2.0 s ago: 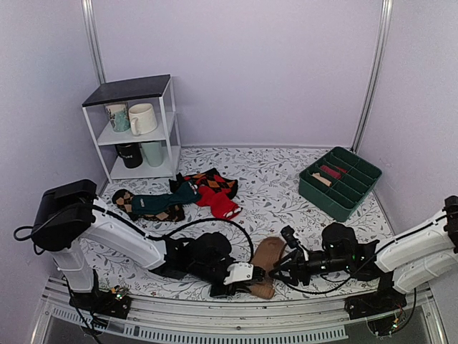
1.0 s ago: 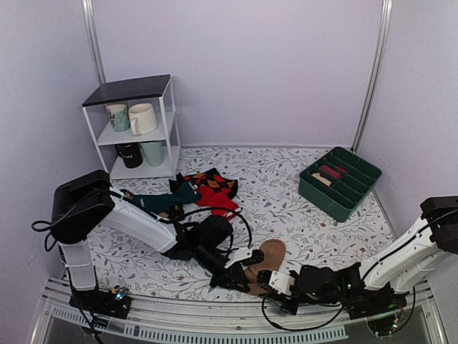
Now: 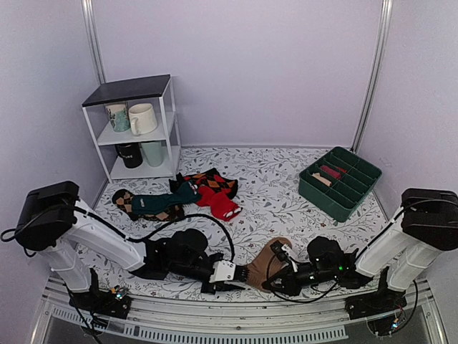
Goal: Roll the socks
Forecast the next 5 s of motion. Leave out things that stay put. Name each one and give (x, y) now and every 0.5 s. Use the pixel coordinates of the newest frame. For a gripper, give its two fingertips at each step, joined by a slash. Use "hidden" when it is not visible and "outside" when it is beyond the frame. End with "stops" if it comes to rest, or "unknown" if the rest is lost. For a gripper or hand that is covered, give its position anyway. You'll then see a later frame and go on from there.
brown sock: (268, 264) (268, 266) (268, 267) (269, 267) (268, 267) (268, 267) (267, 267) (265, 267) (264, 269) stops
robot's left gripper: (246, 277)/(244, 289) (251, 275)/(248, 288) (251, 272)/(249, 287) (252, 283)/(252, 285) (249, 284)/(249, 285) (249, 284)/(249, 285) (250, 285)/(249, 286) (237, 275)/(235, 289) (244, 275)/(241, 291) (249, 277)/(245, 296) (252, 280)/(249, 294)
robot's right gripper: (264, 286)/(265, 285) (262, 288)/(263, 288) (263, 290)/(263, 290) (263, 292)/(264, 290) (269, 283)/(273, 271) (263, 296)/(269, 280) (263, 293)/(266, 287) (266, 290)/(267, 288) (267, 291)/(268, 290) (263, 294)/(264, 293) (263, 294)/(264, 293)

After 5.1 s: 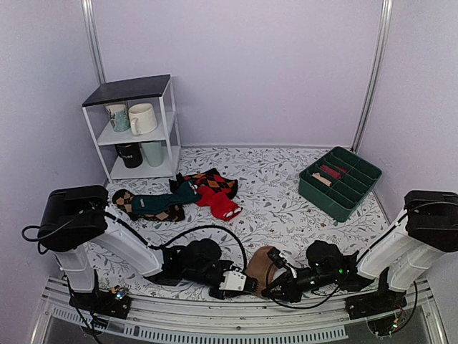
brown sock: (261, 272) (265, 272) (269, 272) (271, 272) (270, 273) (268, 275) (266, 277) (267, 278) (269, 277) (269, 274) (268, 274)
robot's left gripper: (252, 282)/(249, 292) (252, 286)/(251, 288) (256, 286)/(256, 288) (256, 286)/(255, 288) (255, 284)/(254, 289) (243, 268)/(241, 283) (253, 276)/(248, 294) (254, 283)/(250, 293) (255, 287)/(255, 288) (254, 284)/(254, 285) (254, 283)/(254, 284)
robot's right gripper: (263, 295)/(264, 293) (265, 292)/(270, 285) (270, 293)/(275, 277) (264, 295)/(267, 285) (264, 293)/(265, 291) (271, 290)/(272, 288) (264, 295)/(265, 294) (264, 296)/(265, 295) (264, 292)/(270, 285) (279, 279)/(286, 265) (267, 295)/(275, 278)

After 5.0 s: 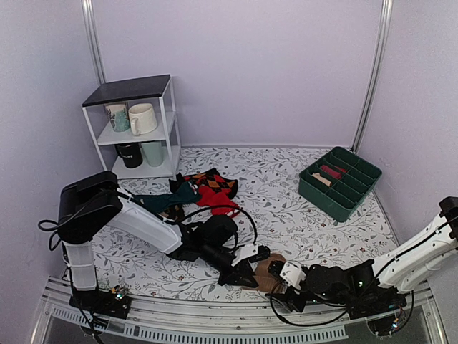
robot's left gripper: (254, 283)/(254, 284) (255, 283)/(255, 284) (243, 273)/(243, 286) (255, 273)/(251, 290) (262, 272)/(258, 290) (263, 278)/(260, 289) (264, 282)/(263, 284) stops
robot's right gripper: (266, 295)/(274, 278) (267, 293)/(271, 284) (272, 289)/(273, 287) (272, 289)/(273, 288) (269, 290)/(270, 289) (270, 289)/(271, 288) (270, 286)/(276, 282) (277, 288)/(284, 275) (269, 291)/(278, 278) (278, 284)/(285, 270) (277, 289)/(284, 276)

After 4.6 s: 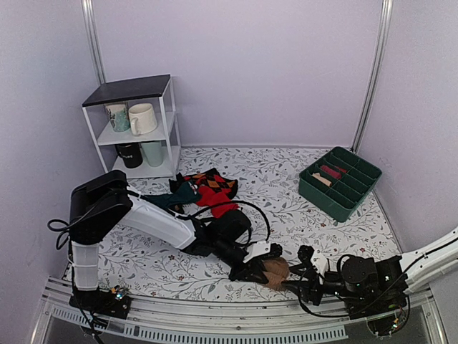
brown sock: (274, 273) (273, 273) (273, 273) (272, 273) (268, 274) (268, 276) stops
robot's left gripper: (265, 280)/(264, 282) (265, 280)/(264, 283) (265, 280)/(264, 283) (264, 280)/(264, 282) (254, 267)/(254, 281) (242, 266)/(240, 284) (254, 276)/(250, 295) (258, 276)/(254, 294) (260, 282)/(259, 287) (262, 283)/(261, 284) (262, 281)/(261, 283)
robot's right gripper: (281, 283)/(288, 270) (276, 289)/(283, 276) (269, 288)/(276, 276) (270, 283)/(273, 279) (266, 284)/(268, 282) (267, 287)/(269, 286) (265, 288)/(266, 287) (263, 289)/(265, 288) (264, 289)/(265, 288) (274, 276)/(282, 268) (278, 287)/(287, 274)

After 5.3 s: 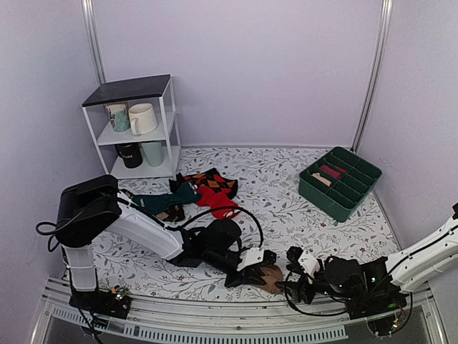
brown sock: (270, 279) (270, 278) (270, 278) (268, 277) (265, 276) (262, 277) (261, 277) (261, 278) (259, 279) (255, 280) (253, 281)
robot's left gripper: (263, 281)/(263, 283) (265, 281)/(264, 283) (264, 281)/(264, 283) (253, 275)/(252, 288) (247, 276)/(245, 293) (255, 272)/(253, 289) (255, 267)/(253, 285) (259, 275)/(257, 288) (255, 270)/(250, 298) (243, 270)/(240, 292) (245, 276)/(243, 288)
robot's right gripper: (276, 284)/(286, 268) (271, 292)/(281, 275) (270, 289)/(277, 279) (274, 284)/(277, 282) (269, 285)/(271, 284) (266, 287)/(268, 286) (265, 287)/(267, 286) (265, 287)/(266, 286) (264, 287)/(266, 286) (260, 288)/(261, 287) (258, 289)/(260, 287)

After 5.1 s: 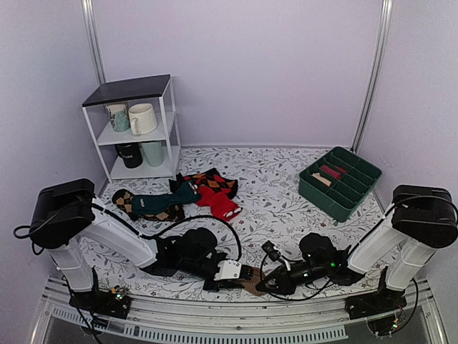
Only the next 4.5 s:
brown sock: (253, 281) (254, 280) (262, 278) (264, 278) (264, 278) (264, 277) (264, 277) (263, 277) (281, 232) (315, 186)
robot's left gripper: (245, 277)/(243, 287) (247, 281)/(247, 283) (251, 280)/(251, 282) (254, 280)/(254, 282) (256, 280)/(256, 281) (256, 280)/(256, 281) (256, 280)/(256, 281) (254, 273)/(254, 282) (234, 249)/(238, 278) (218, 218)/(230, 243)
robot's right gripper: (258, 289)/(260, 287) (258, 287)/(263, 281) (278, 270)/(285, 256) (270, 279)/(278, 263) (267, 285)/(276, 269) (261, 285)/(270, 271) (263, 284)/(267, 278) (263, 281)/(267, 277) (278, 248)/(282, 245) (323, 174)/(328, 173)

